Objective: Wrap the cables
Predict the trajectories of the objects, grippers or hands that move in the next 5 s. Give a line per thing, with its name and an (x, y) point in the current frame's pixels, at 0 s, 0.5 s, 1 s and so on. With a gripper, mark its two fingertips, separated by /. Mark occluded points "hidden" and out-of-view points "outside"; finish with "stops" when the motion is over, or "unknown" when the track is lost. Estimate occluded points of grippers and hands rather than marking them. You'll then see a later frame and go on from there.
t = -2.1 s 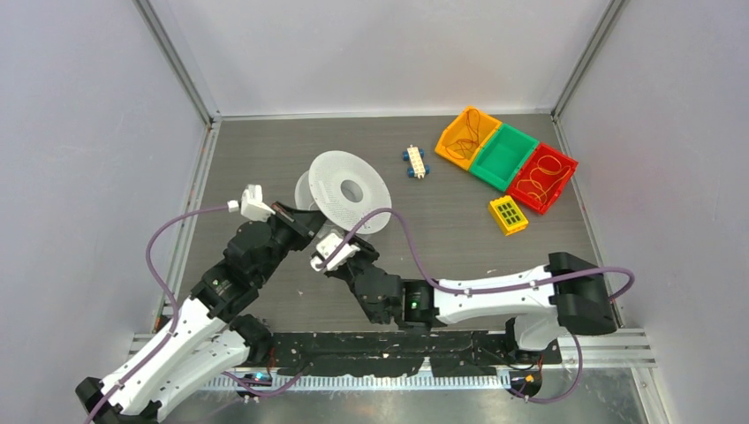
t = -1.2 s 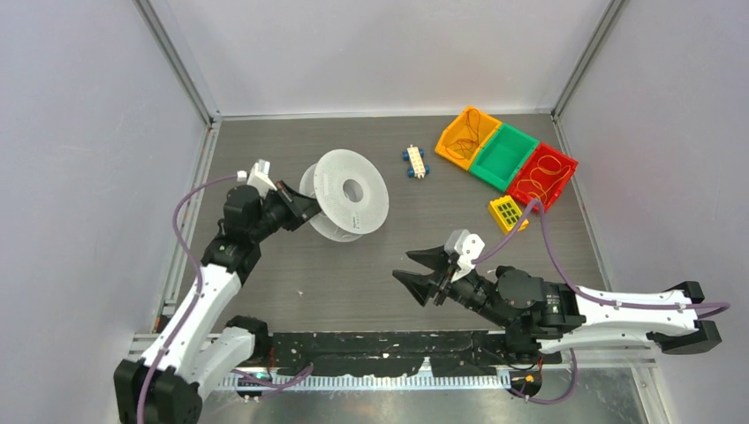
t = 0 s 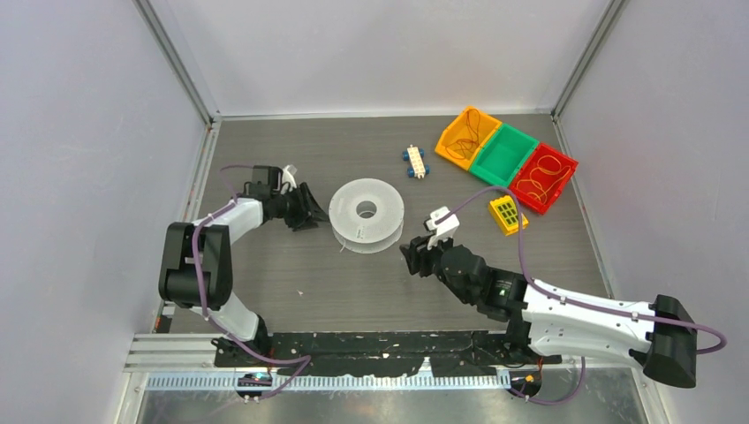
robot's left gripper: (319, 224)/(329, 218) (311, 232)/(321, 227) (331, 240)/(335, 237) (338, 241)/(341, 240) (347, 240)/(349, 239) (350, 239)/(353, 237) (353, 240)/(355, 238) (358, 241)/(361, 239) (360, 241)/(363, 239) (355, 247)/(358, 245) (347, 246)/(351, 244)
robot's right gripper: (402, 246)/(417, 239) (412, 242)/(420, 240) (411, 241)/(416, 242) (396, 235)/(401, 236) (399, 234)/(405, 235) (396, 232)/(396, 232) (385, 229)/(385, 229) (385, 222)/(385, 222) stops

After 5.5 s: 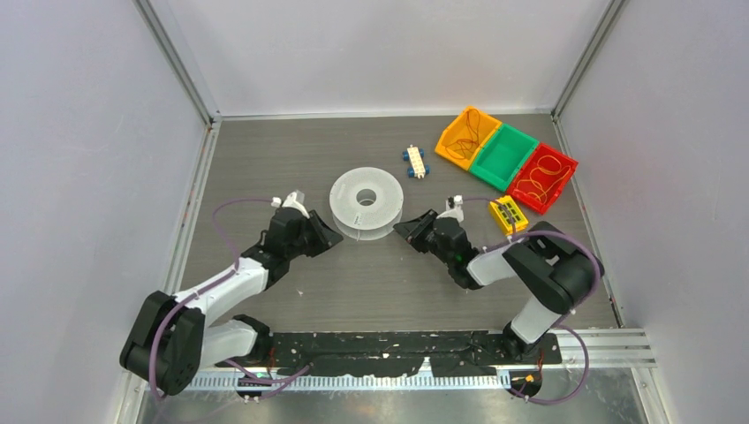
robot's left gripper: (336, 239)/(341, 237) (318, 218)/(325, 214) (331, 199)/(338, 195) (338, 202)/(344, 198) (339, 206)/(345, 202) (339, 208)/(345, 204) (337, 207)/(343, 203) (322, 200)/(330, 197) (293, 217)/(302, 215) (273, 222)/(285, 219) (273, 222)/(285, 219)
robot's right gripper: (395, 226)/(397, 228) (362, 234)/(369, 233) (352, 233)/(360, 232) (358, 232)/(364, 231) (366, 233)/(369, 232) (372, 231)/(377, 231) (393, 231)/(399, 231) (392, 239)/(397, 237) (350, 237)/(350, 237) (358, 235)/(358, 235) (371, 225)/(371, 225)

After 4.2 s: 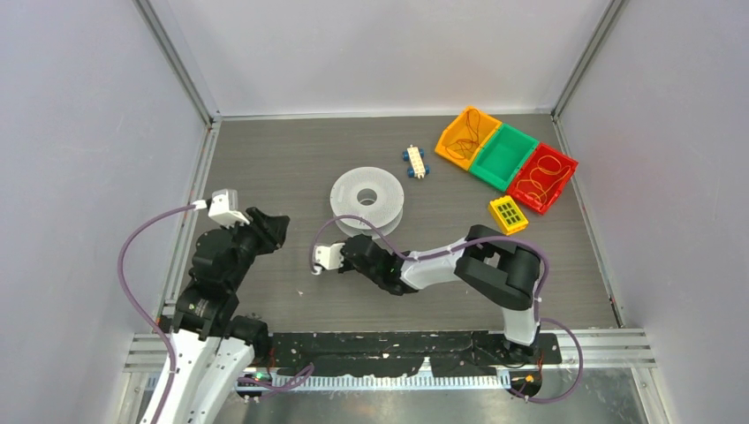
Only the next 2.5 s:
robot's left gripper: (276, 218)/(287, 216) (274, 222)/(285, 219) (273, 222)/(284, 219) (273, 222)/(285, 219) (273, 225)/(287, 221) (294, 225)/(322, 235)
robot's right gripper: (349, 239)/(349, 238) (364, 229)/(364, 229) (374, 225)/(374, 225) (378, 222)/(378, 222) (378, 239)/(378, 239) (409, 250)/(437, 225)

